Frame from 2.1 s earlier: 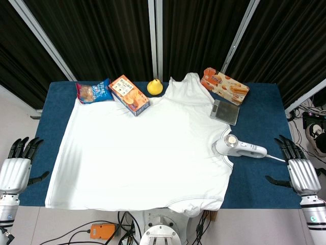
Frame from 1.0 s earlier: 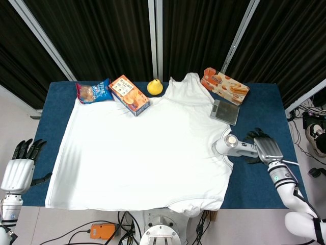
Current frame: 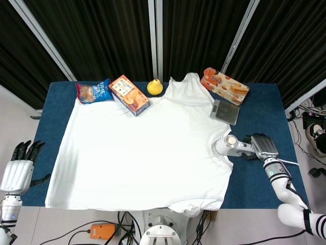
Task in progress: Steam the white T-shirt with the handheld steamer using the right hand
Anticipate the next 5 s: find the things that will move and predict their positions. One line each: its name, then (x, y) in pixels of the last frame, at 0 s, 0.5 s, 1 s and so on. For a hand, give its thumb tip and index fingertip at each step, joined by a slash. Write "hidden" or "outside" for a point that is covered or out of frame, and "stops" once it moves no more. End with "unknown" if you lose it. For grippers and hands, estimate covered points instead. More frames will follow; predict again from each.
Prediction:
white handheld steamer: (238, 147) (238, 148) (237, 149) (232, 150) (214, 154) (193, 156) (184, 156) (186, 152) (195, 147) (174, 156) (183, 149)
left robot hand: (51, 174)/(45, 142) (51, 175)/(45, 143) (50, 175)/(45, 143) (50, 174)/(45, 142) (50, 173)/(44, 141) (49, 173)/(43, 141) (50, 173)/(44, 141) (52, 173)/(46, 141) (54, 172)/(48, 141) (59, 174)/(56, 143) (85, 179)/(91, 152)
right robot hand: (242, 154)/(243, 141) (241, 154)/(242, 142) (240, 155)/(240, 144) (235, 155)/(234, 144) (219, 158)/(216, 146) (200, 160)/(194, 148) (190, 159)/(185, 148) (190, 157)/(187, 146) (198, 153)/(196, 142) (178, 161)/(174, 150) (187, 154)/(184, 143)

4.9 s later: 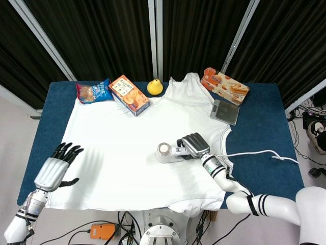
white handheld steamer: (178, 152) (197, 140) (190, 138) (183, 149) (196, 142) (194, 142) (184, 153) (196, 153) (222, 148) (247, 141) (248, 144)
left robot hand: (78, 179)/(84, 149) (105, 179)/(115, 161) (114, 179)/(121, 166) (112, 180)/(119, 168) (110, 180)/(117, 167) (109, 179)/(116, 166) (109, 179)/(116, 165) (110, 179)/(117, 165) (110, 177)/(116, 163) (105, 170)/(111, 156) (104, 169)/(109, 155)
right robot hand: (182, 157)/(179, 146) (201, 145)/(198, 134) (194, 144)/(192, 132) (188, 154)/(184, 142) (200, 147)/(198, 136) (198, 147)/(196, 136) (188, 158)/(185, 146) (199, 158)/(197, 147) (225, 153)/(225, 142) (250, 147)/(253, 133) (251, 150)/(257, 123)

